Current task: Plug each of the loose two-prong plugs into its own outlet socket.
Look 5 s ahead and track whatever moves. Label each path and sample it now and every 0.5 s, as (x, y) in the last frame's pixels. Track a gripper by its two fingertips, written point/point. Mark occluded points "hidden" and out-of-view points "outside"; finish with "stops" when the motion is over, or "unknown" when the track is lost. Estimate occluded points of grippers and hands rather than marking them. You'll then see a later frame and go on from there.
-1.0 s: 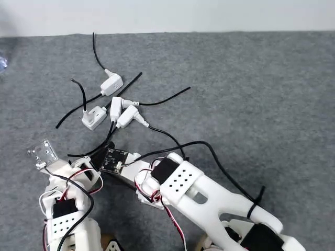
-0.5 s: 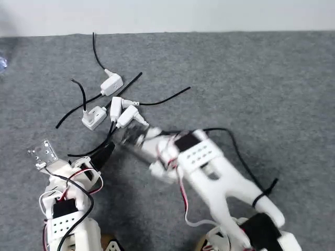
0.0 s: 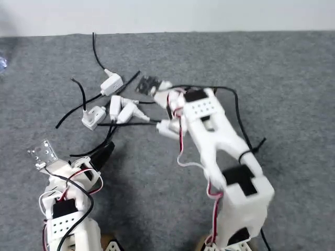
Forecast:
white plug and socket pair with black cords: (171, 130) (172, 112) (173, 117) (174, 121) stops
white plug and socket pair with black cords: (128, 112) (130, 105) stops
left gripper: (113, 143)/(107, 144) (114, 143)/(107, 144) (114, 143)/(107, 144) (114, 143)/(107, 144) (115, 143)/(107, 146) (135, 149)/(97, 155) (136, 146)/(91, 157) (140, 154)/(93, 159) (142, 165)/(94, 165) (144, 177)/(94, 171) (144, 181)/(94, 174)
right gripper: (176, 135)/(181, 128) (176, 116)/(184, 110) (175, 111)/(185, 106) (177, 108)/(190, 102) (210, 152)/(224, 143) (239, 179)/(254, 173) (238, 188)/(252, 182) (235, 194)/(249, 189) stops

